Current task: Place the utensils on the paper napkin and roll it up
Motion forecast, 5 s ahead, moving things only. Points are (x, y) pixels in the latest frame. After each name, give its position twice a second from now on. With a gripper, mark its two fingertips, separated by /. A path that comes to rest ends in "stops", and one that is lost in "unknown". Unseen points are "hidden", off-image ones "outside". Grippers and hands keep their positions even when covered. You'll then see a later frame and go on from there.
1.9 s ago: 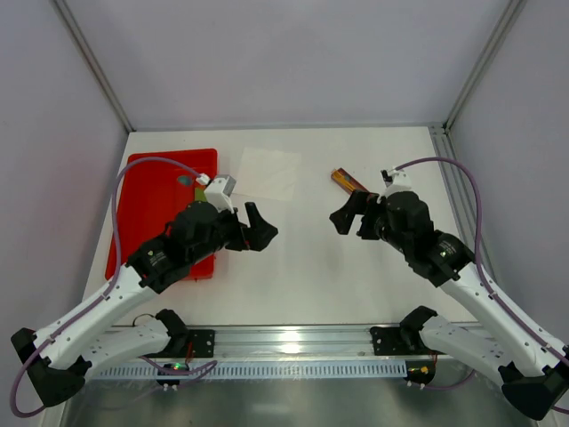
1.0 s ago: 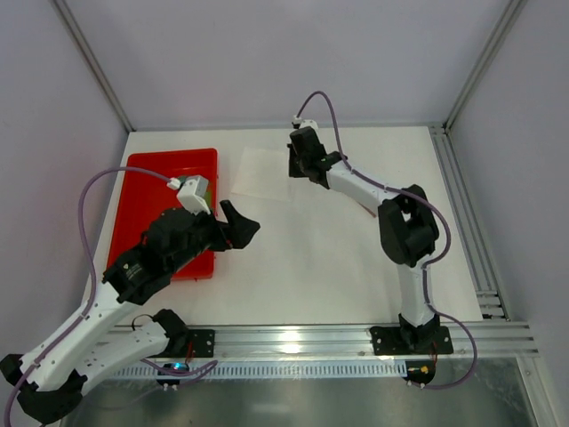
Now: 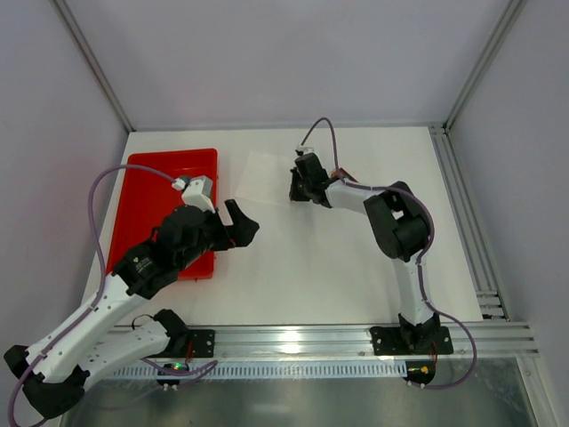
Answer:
white paper napkin: (270, 180) (279, 189) (279, 189) (281, 197) (286, 217) (290, 233) (292, 238) (292, 238) (294, 243) (291, 238) (287, 235)
robot's left gripper: (228, 228)/(257, 224) (234, 229)/(263, 223) (244, 214)/(267, 207) (241, 217)/(263, 210) (240, 218)/(262, 211) (258, 228)/(271, 224) (259, 235)/(264, 233) (256, 237)/(260, 236) (261, 256)/(266, 256) (270, 265)/(275, 263) (250, 246)/(256, 245)
robot's right gripper: (291, 196)/(291, 196) (306, 232)/(306, 232) (295, 198)/(295, 198) (294, 200)/(294, 200) (299, 228)/(299, 228) (301, 257)/(301, 257) (314, 223)/(314, 223) (330, 218)/(330, 218) (336, 245)/(336, 245) (324, 223)/(324, 223) (324, 212)/(324, 212)

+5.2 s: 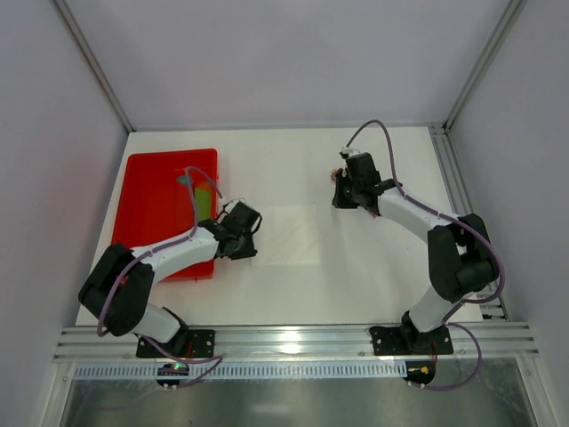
white paper napkin: (286, 235) (289, 235) (290, 235) (290, 235) (290, 239) (289, 246) stops
robot's left gripper: (246, 254)/(252, 253) (261, 268)/(266, 267) (261, 271)/(267, 271) (263, 246)/(266, 246) (268, 263)/(270, 263) (272, 268)/(275, 268) (270, 261)/(274, 261) (267, 257)/(271, 257) stops
robot's right gripper: (335, 203)/(338, 203) (369, 188)/(373, 189) (367, 187)/(371, 187) (366, 190)/(370, 190) (366, 192)/(370, 192) (360, 194)/(365, 192) (355, 198)/(360, 196) (357, 198)/(357, 198) (354, 196)/(355, 196) (353, 196)/(357, 194) (354, 200)/(356, 199)

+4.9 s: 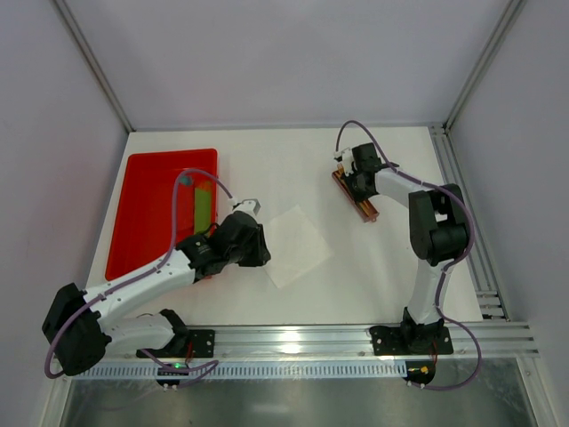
orange plastic knife: (355, 193) (354, 192) (323, 187) (295, 218) (295, 227) (294, 231) stops
robot's left gripper: (263, 255)/(269, 256) (263, 255)/(269, 255) (250, 223)/(257, 222) (242, 227)/(250, 226) (244, 229)/(251, 228) (243, 233)/(251, 232) (243, 234)/(251, 234) (247, 238)/(254, 237) (252, 244)/(260, 244) stops
robot's right gripper: (354, 201)/(357, 199) (355, 198)/(356, 198) (327, 187)/(328, 187) (294, 218)/(295, 218) (296, 231)/(297, 231) (294, 235)/(295, 235) (294, 236)/(297, 236) (327, 186)/(332, 186) (357, 185)/(361, 184) (360, 190)/(364, 189) (359, 195)/(363, 194)

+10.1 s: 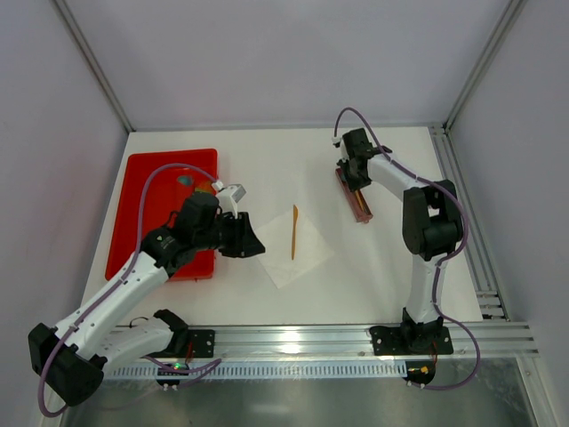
orange plastic fork: (354, 189) (354, 189) (354, 189) (357, 185) (330, 194) (293, 220) (289, 228) stops
robot's right gripper: (353, 190)/(357, 188) (353, 197)/(357, 196) (355, 196)/(356, 196) (357, 192)/(358, 191) (319, 214)/(320, 214) (287, 233)/(288, 233) (289, 237)/(290, 237) (290, 241)/(292, 241) (289, 236)/(292, 236) (337, 187)/(342, 187) (352, 191)/(358, 190)

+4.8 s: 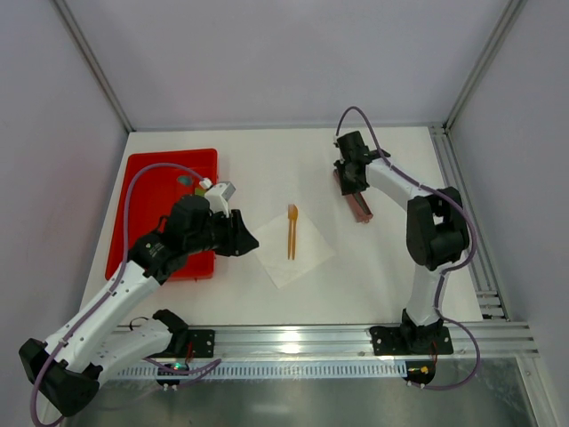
teal plastic spoon: (354, 195) (354, 195) (354, 195) (356, 194) (348, 189) (305, 213) (295, 227) (293, 231) stops
robot's right gripper: (347, 193)/(352, 192) (351, 188)/(356, 187) (347, 187)/(352, 186) (352, 189)/(354, 188) (353, 181)/(353, 181) (308, 202)/(308, 202) (297, 220)/(297, 220) (295, 226)/(295, 226) (294, 227)/(297, 227) (285, 223)/(290, 222) (288, 262)/(299, 255)

